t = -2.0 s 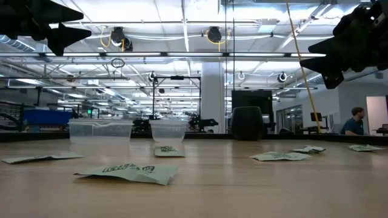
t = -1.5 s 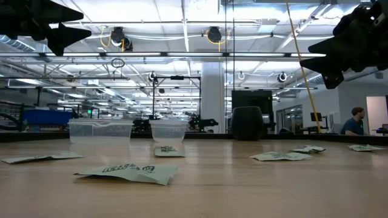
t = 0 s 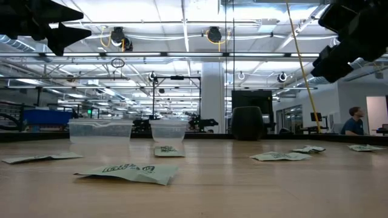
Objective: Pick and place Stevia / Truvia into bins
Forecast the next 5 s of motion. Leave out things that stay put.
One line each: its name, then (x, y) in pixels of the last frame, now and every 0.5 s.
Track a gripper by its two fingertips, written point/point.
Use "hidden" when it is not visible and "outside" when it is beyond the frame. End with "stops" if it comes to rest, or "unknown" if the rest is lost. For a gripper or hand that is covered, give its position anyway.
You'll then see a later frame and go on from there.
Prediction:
green sweetener packet: (366, 148) (362, 148) (359, 148) (355, 148) (319, 136) (251, 105) (202, 97) (171, 109) (166, 137) stops
robot's right gripper: (329, 72)/(316, 84) (367, 141)/(356, 140) (381, 172)/(368, 166) (372, 173)/(365, 170) (324, 153)/(322, 153) (249, 104)/(249, 104) (188, 97)/(189, 98) (169, 114)/(172, 115) (191, 124)/(195, 125) (264, 117)/(262, 121) (293, 130)/(286, 131)

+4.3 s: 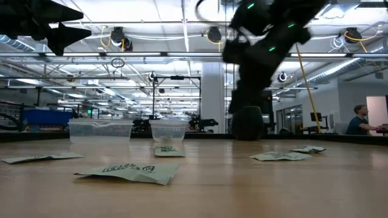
robot's left gripper: (92, 31)/(84, 14) (92, 31)/(84, 14) (92, 31)/(84, 14) (93, 33)/(87, 17) (93, 16)/outside (116, 14)/outside (17, 92)/(18, 71) outside outside outside outside
robot's right gripper: (232, 117)/(232, 119) (295, 139)/(289, 140) (290, 106)/(281, 111) (281, 75)/(270, 83) (260, 48)/(251, 54) (263, 46)/(253, 52) (270, 57)/(259, 64) (280, 64)/(267, 71) stops

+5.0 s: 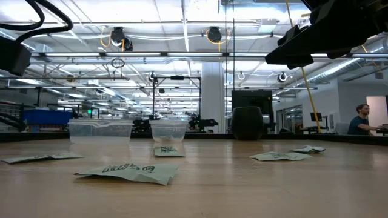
green sweetener packet: hidden hidden (19, 133) (98, 88) (103, 105) (100, 132) stops
green sweetener packet: (309, 150) (309, 150) (309, 150) (309, 150) (309, 150) (309, 150) (309, 150) (309, 150) (304, 149) (292, 143) (245, 101)
robot's left gripper: outside outside (9, 145)/(8, 145) (96, 96)/(97, 96) (102, 107)/(104, 107) (107, 107)/(116, 107) (176, 31)/(183, 10) (176, 10)/outside (178, 23)/outside (178, 19)/outside (178, 20)/outside
robot's right gripper: (279, 65)/(267, 71) (279, 65)/(267, 72) (281, 63)/(269, 71) (281, 63)/(269, 71) (281, 63)/(269, 71) (285, 76)/(273, 81) (295, 128)/(287, 126) (313, 163)/(303, 156) (309, 176)/(302, 169) (287, 160)/(286, 160) (239, 110)/(238, 110)

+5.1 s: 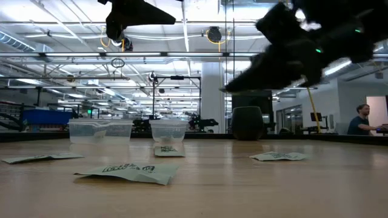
green sweetener packet: (233, 91) (193, 74) (179, 100) (174, 117) (173, 130) (172, 133) (172, 133) (172, 133) hidden (172, 133) (172, 133)
green sweetener packet: (169, 151) (169, 151) (169, 151) (169, 151) (169, 151) (169, 151) (170, 151) (177, 152) (179, 152) (172, 151) (170, 149)
robot's left gripper: (177, 19)/outside outside outside outside outside (160, 61)/(167, 48) (167, 124)/(174, 120) (169, 150)/(176, 152) (160, 152)/(168, 155) (168, 117)/(176, 114) (163, 154)/(171, 155)
robot's right gripper: (225, 99)/(225, 99) (188, 78)/(188, 78) (169, 105)/(169, 105) (169, 111)/(172, 111) (192, 82)/(190, 90) (250, 12)/(241, 25) outside/(255, 9) outside/(255, 10) outside/(255, 10) stops

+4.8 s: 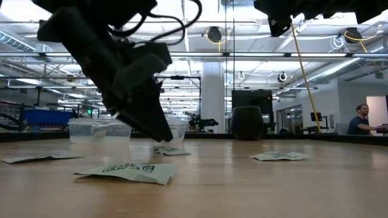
green sweetener packet: (172, 151) (168, 146) (164, 140) (142, 113) (118, 101) (105, 119) (105, 133) stops
green sweetener packet: (280, 156) (280, 156) (280, 156) (280, 156) (280, 156) (280, 156) (280, 156) (280, 156) (277, 154) (263, 143) (218, 102)
robot's left gripper: (165, 140)/(173, 139) (162, 164)/(169, 166) (171, 156)/(172, 157) (139, 106)/(139, 106) (105, 99)/(107, 100) (103, 99)/(111, 102) (147, 80)/(160, 74) (175, 34)/(185, 15) stops
robot's right gripper: outside/(256, 13) outside/(256, 13) (268, 1)/(256, 15) outside/(256, 14) outside/(256, 13) (268, 0)/(256, 15) (281, 90)/(267, 94) (298, 146)/(277, 145) (299, 181)/(275, 173) (281, 185)/(272, 180) (221, 110)/(219, 110)

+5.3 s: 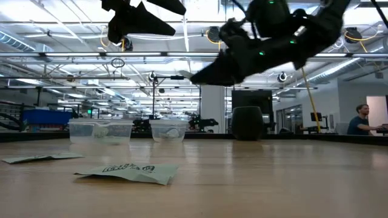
green sweetener packet: (192, 78) (173, 88) (172, 127) (170, 133) stops
green sweetener packet: (130, 173) (130, 173) (130, 173) (130, 173) (130, 173) (130, 173) (130, 173) (132, 170) (138, 148) (133, 98) (118, 70)
robot's left gripper: (177, 31)/(187, 11) outside outside outside (173, 12)/outside (135, 115)/(125, 94) (131, 164)/(102, 160) (138, 195)/(124, 206) (146, 168)/(143, 170) (157, 83)/(157, 82) (119, 67)/(119, 67)
robot's right gripper: (193, 89)/(194, 90) (173, 94)/(176, 96) (173, 116)/(178, 118) (176, 114)/(176, 120) (229, 69)/(218, 78) (266, 55)/(255, 63) (264, 51)/(254, 59) stops

